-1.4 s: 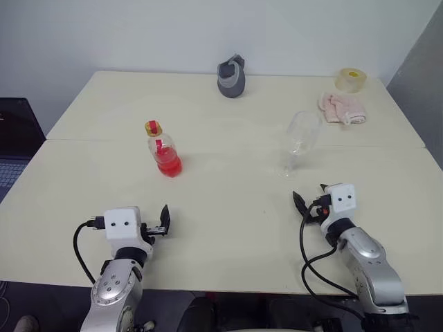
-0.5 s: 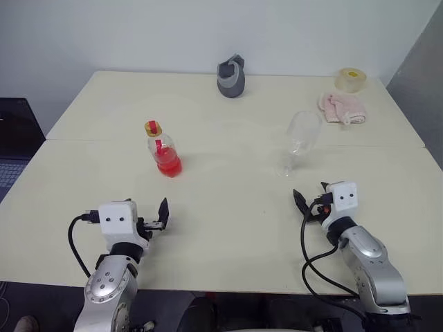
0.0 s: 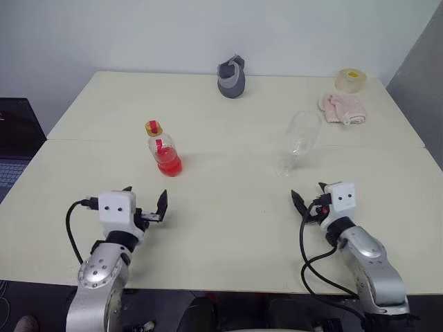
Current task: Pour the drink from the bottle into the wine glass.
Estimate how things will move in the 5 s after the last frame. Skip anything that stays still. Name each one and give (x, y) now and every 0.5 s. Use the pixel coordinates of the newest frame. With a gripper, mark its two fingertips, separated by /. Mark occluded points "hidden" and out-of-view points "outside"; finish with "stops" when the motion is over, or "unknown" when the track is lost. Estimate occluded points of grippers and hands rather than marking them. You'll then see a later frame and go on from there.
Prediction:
plastic bottle of red drink: (163, 152) (163, 152) (163, 152) (162, 150) (162, 148) (163, 147) (163, 146) (174, 154) (195, 160) (219, 160) (222, 159)
yellow bottle cap with red tape: (153, 128) (153, 128) (152, 127) (148, 125) (151, 123) (152, 122) (153, 122) (166, 129) (190, 133) (217, 132) (221, 131)
left gripper: (132, 186)/(166, 190) (137, 170)/(170, 175) (142, 155)/(173, 161) (145, 147)/(174, 153) (149, 143)/(179, 149) (153, 139)/(183, 145) (156, 133)/(186, 139) (169, 141)/(195, 149) (194, 147)/(215, 158) (219, 146)/(238, 160) (223, 145)/(242, 159)
right gripper: (291, 190)/(318, 183) (290, 188)/(318, 181) (289, 185)/(317, 179) (287, 185)/(314, 178) (272, 189)/(294, 178) (265, 191)/(285, 178) (264, 192)/(284, 178) (258, 182)/(279, 165) (239, 163)/(259, 142) (215, 140)/(235, 123) (215, 135)/(231, 121)

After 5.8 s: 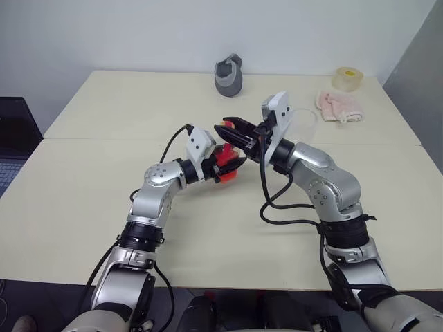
plastic bottle of red drink: (226, 156) (219, 167) (221, 178) (220, 167) (222, 158) (223, 158) (215, 173) (214, 179) (218, 169) (224, 161) (224, 165)
yellow bottle cap with red tape: (227, 128) (217, 134) (219, 145) (216, 135) (218, 125) (220, 125) (210, 141) (210, 147) (214, 138) (220, 130) (221, 134)
left gripper: (228, 144)/(247, 158) (226, 153)/(243, 168) (231, 166)/(246, 181) (225, 154)/(242, 169) (224, 145)/(243, 158) (225, 144)/(245, 157) (223, 161)/(240, 176) (223, 166)/(239, 181) (224, 154)/(242, 168) (226, 147)/(246, 160) (227, 152)/(246, 165)
right gripper: (214, 126)/(223, 118) (200, 137)/(206, 122) (192, 155)/(197, 124) (196, 139)/(211, 112) (197, 127)/(212, 107) (200, 121)/(209, 109) (191, 142)/(192, 126) (204, 151)/(207, 124) (204, 141)/(217, 112) (199, 131)/(216, 106) (203, 135)/(219, 110)

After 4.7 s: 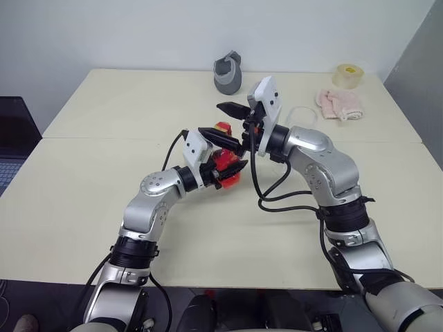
plastic bottle of red drink: (226, 160) (223, 168) (217, 172) (219, 171) (230, 171) (231, 171) (229, 170) (227, 167) (226, 165) (208, 164) (190, 163)
yellow bottle cap with red tape: (222, 130) (221, 137) (215, 139) (216, 137) (229, 138) (231, 139) hidden hidden hidden hidden hidden
left gripper: (228, 147)/(248, 160) (227, 155)/(245, 169) (225, 158)/(241, 173) (226, 157)/(243, 173) (237, 158)/(254, 173) (237, 159)/(254, 174) (235, 158)/(252, 173) (233, 157)/(250, 172) (232, 156)/(249, 171) (211, 153)/(231, 167) (190, 151)/(212, 162)
right gripper: (198, 129)/(216, 105) (206, 140)/(220, 113) (226, 147)/(236, 120) (215, 146)/(223, 116) (197, 141)/(206, 109) (205, 140)/(215, 110) (216, 142)/(225, 114) (226, 145)/(235, 117) (235, 147)/(243, 120) (233, 153)/(243, 128) (231, 160)/(243, 135)

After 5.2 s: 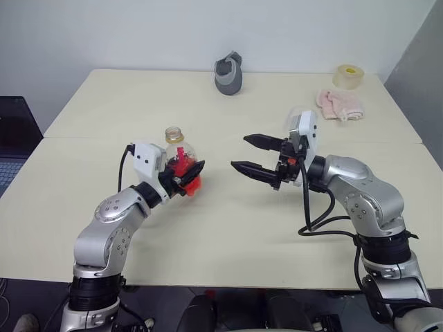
plastic bottle of red drink: (183, 163) (147, 157) (136, 153) (142, 155) (143, 157) stops
left gripper: (181, 150)/(205, 160) (140, 146)/(167, 151) (127, 143)/(154, 145) (132, 145)/(160, 147) (133, 151)/(166, 153) (128, 164)/(162, 164) (123, 179)/(154, 181) (161, 189)/(188, 202) (183, 184)/(207, 204) (183, 179)/(206, 199) (182, 177)/(205, 197)
right gripper: (230, 163)/(243, 138) (224, 174)/(236, 148) (222, 179)/(235, 154) (220, 176)/(236, 153) (221, 171)/(237, 149) (223, 171)/(238, 150) (228, 177)/(243, 157) (255, 185)/(274, 169) (271, 179)/(292, 169) (275, 168)/(297, 162) (277, 160)/(297, 157)

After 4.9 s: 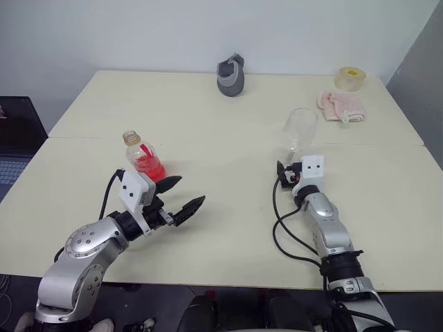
clear wine glass: (296, 140) (288, 139) (279, 138) (239, 142) (230, 147) (230, 147) (231, 147) (234, 147) stops
left gripper: (183, 176)/(206, 196) (180, 181)/(204, 200) (178, 185)/(202, 203) (155, 208)/(183, 223) (139, 201)/(171, 211) (144, 193)/(175, 204) (135, 191)/(167, 199) (119, 188)/(152, 192) (111, 181)/(145, 183) (121, 166)/(152, 171) (133, 154)/(161, 161)
right gripper: (278, 160)/(299, 158) (274, 158)/(289, 156) (270, 156)/(278, 155) (229, 163)/(238, 160) (224, 165)/(233, 162) (221, 173)/(234, 163) (231, 186)/(248, 168) (249, 200)/(265, 175) (240, 196)/(254, 169) (241, 192)/(256, 166) (240, 188)/(258, 164)

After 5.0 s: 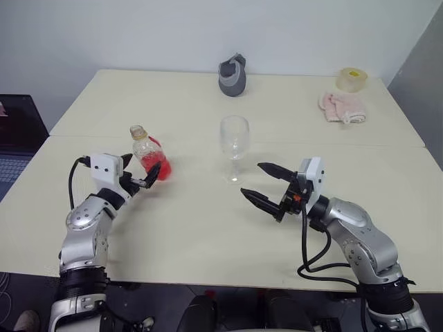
plastic bottle of red drink: (150, 154) (151, 154) (149, 153) (152, 154) (144, 145) (167, 96) (182, 101) (194, 94) stops
clear wine glass: (235, 147) (235, 147) (235, 147) (235, 147) (235, 147) (233, 147) (228, 146) stops
left gripper: (133, 154)/(161, 161) (140, 150)/(167, 158) (147, 145)/(176, 154) (147, 145)/(169, 151) (141, 137)/(163, 145) (166, 95)/(186, 104) (183, 92)/(196, 110) (191, 83)/(202, 104) (194, 80)/(199, 103) (194, 80)/(195, 104) (194, 78)/(193, 103)
right gripper: (240, 188)/(258, 164) (241, 187)/(258, 163) (241, 185)/(259, 163) (238, 187)/(256, 164) (239, 184)/(258, 159) (246, 153)/(266, 129) (237, 144)/(259, 120) (231, 141)/(253, 118) stops

